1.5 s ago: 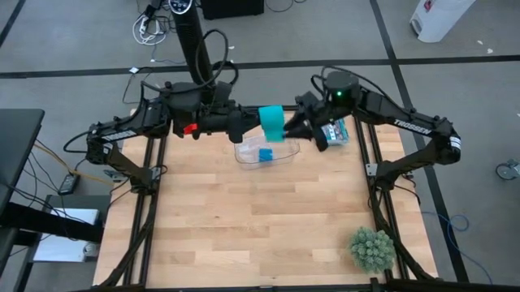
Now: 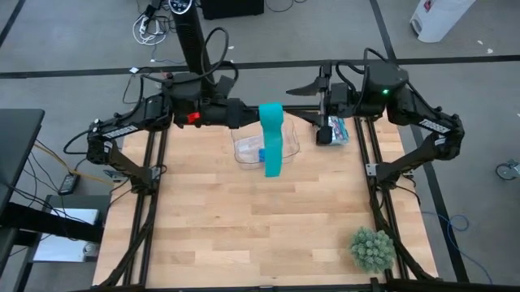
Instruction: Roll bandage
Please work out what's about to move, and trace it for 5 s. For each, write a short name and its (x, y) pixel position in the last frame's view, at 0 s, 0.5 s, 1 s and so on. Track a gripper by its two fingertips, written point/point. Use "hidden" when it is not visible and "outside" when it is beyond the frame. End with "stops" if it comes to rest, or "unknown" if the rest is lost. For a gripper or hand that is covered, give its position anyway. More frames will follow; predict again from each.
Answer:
teal bandage roll: (272, 136) (272, 135) (272, 134) (274, 134) (281, 133) (288, 133) (278, 111) (272, 110) stops
robot's left gripper: (269, 115)/(270, 115) (269, 115)/(269, 115) (269, 114)/(269, 114) (269, 115)/(269, 115) (270, 106)/(271, 110) (265, 102)/(265, 110) (260, 127)/(264, 135) (257, 116)/(262, 124) (263, 116)/(268, 125) (268, 114)/(270, 117) (261, 111)/(262, 111)
robot's right gripper: (286, 110)/(287, 93) (282, 113)/(282, 98) (278, 112)/(278, 96) (274, 113)/(273, 107) (280, 111)/(280, 111) (294, 101)/(294, 101) (278, 93)/(278, 93) (277, 85)/(277, 85) (276, 87)/(276, 87) (275, 90)/(275, 90) (279, 96)/(279, 96)

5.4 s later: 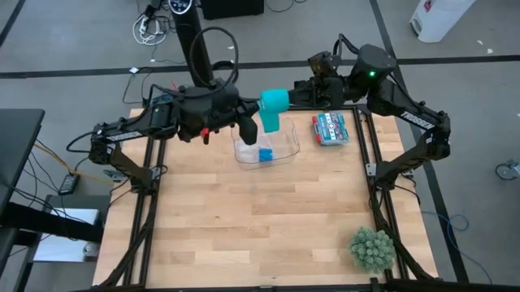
teal bandage roll: (273, 107) (275, 108) (277, 109) (284, 114) (277, 127) (262, 128) (258, 126) stops
robot's left gripper: (264, 100)/(264, 100) (272, 106)/(273, 107) (271, 112)/(273, 120) (260, 106)/(263, 114) (257, 103)/(261, 111) (256, 103)/(260, 111) (258, 106)/(258, 107) (254, 102)/(254, 102) (254, 100)/(254, 100) (254, 98)/(255, 99) (251, 97)/(252, 97)
robot's right gripper: (280, 99)/(280, 99) (279, 100)/(279, 100) (283, 89)/(283, 89) (290, 96)/(290, 96) (281, 106)/(281, 106) (265, 112)/(265, 112) (269, 110)/(267, 109) (283, 122)/(280, 118) (275, 129)/(273, 120) (262, 131)/(261, 125) (278, 162)/(278, 161)

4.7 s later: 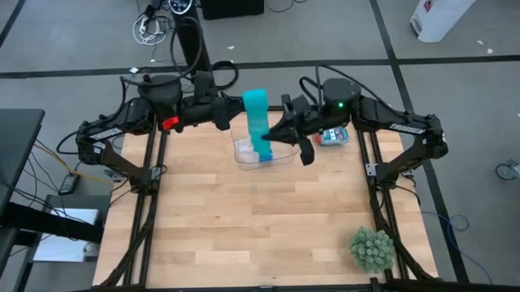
teal bandage roll: (258, 121) (263, 125) (266, 129) (264, 129) (251, 103) (249, 109) (248, 109) (248, 112) (248, 114) (247, 110) (246, 105)
robot's left gripper: (254, 99)/(255, 99) (250, 94)/(250, 94) (247, 86)/(248, 86) (245, 81)/(246, 81) (247, 88)/(247, 88) stops
robot's right gripper: (263, 138)/(263, 137) (284, 167)/(284, 167) (288, 178)/(288, 178) (294, 189)/(294, 189) (279, 160)/(279, 160) (273, 130)/(271, 124) (258, 118)/(256, 107) (259, 113)/(258, 102) (258, 114)/(258, 113) (263, 133)/(263, 133) (260, 116)/(260, 115)

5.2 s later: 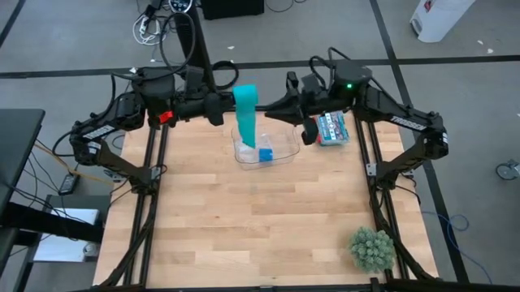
teal bandage roll: (246, 112) (245, 114) (243, 107) (248, 104) (244, 106) (243, 114) (251, 125) (255, 131) (258, 133) (261, 136) (271, 133)
robot's left gripper: (244, 94)/(244, 95) (243, 93)/(244, 93) (240, 86)/(241, 87) (240, 86)/(241, 86) (231, 80)/(232, 80) (235, 84)/(236, 84) (247, 104)/(248, 104) (254, 113)/(255, 113) (260, 117)/(261, 117) (260, 118)/(261, 119) (245, 101)/(245, 103)
robot's right gripper: (265, 114)/(264, 110) (258, 116)/(257, 108) (251, 113)/(249, 105) (253, 106)/(253, 106) (277, 113)/(277, 113) (266, 107)/(266, 105) (263, 107)/(262, 100) (270, 114)/(269, 99) (265, 118)/(264, 101) (262, 117)/(262, 116) (277, 112)/(277, 112)

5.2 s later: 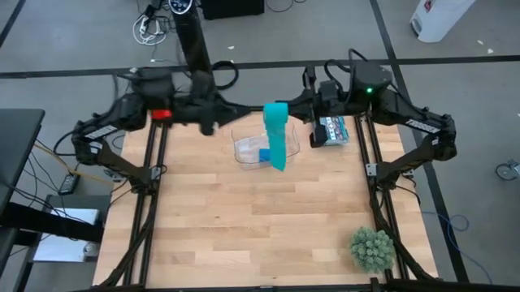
teal bandage roll: (276, 131) (275, 123) (279, 121) (277, 119) (279, 121) (282, 133) (280, 133) (282, 151) (277, 152) (275, 149) (274, 146)
robot's left gripper: (251, 109)/(252, 112) (266, 123)/(267, 126) (274, 123)/(274, 124) (275, 136)/(275, 136) (270, 133)/(270, 133) (272, 126)/(272, 127) (274, 127)/(275, 130) (263, 124)/(265, 129) (256, 128)/(258, 135) (262, 130)/(264, 141) (260, 125)/(263, 139)
robot's right gripper: (277, 107)/(277, 107) (277, 101)/(277, 101) (275, 100)/(275, 100) (279, 87)/(279, 87) (279, 105)/(279, 105) (280, 121)/(280, 121) (279, 119)/(279, 119) (280, 136)/(280, 136) (276, 142)/(276, 142) (271, 136)/(271, 136) (271, 134)/(271, 134)

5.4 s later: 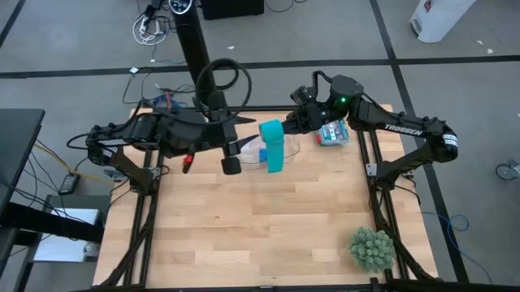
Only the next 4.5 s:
teal bandage roll: (273, 143) (272, 146) (272, 149) (270, 146) (268, 142) (266, 138) (267, 140) (269, 135) (269, 132) (268, 126)
robot's left gripper: (255, 120)/(258, 134) (258, 123)/(261, 136) (265, 127)/(266, 134) (259, 125)/(260, 126) (259, 121)/(259, 122) (259, 121)/(260, 123) (258, 120)/(259, 121) (255, 109)/(256, 110) (260, 101)/(261, 102) (261, 109)/(262, 110)
robot's right gripper: (271, 130)/(271, 130) (270, 134)/(270, 134) (270, 137)/(270, 137) (292, 124)/(289, 124) (284, 140)/(281, 136) (284, 143)/(280, 137) (275, 142)/(272, 135) (277, 153)/(277, 153) (270, 147)/(270, 147) (270, 133)/(270, 133)

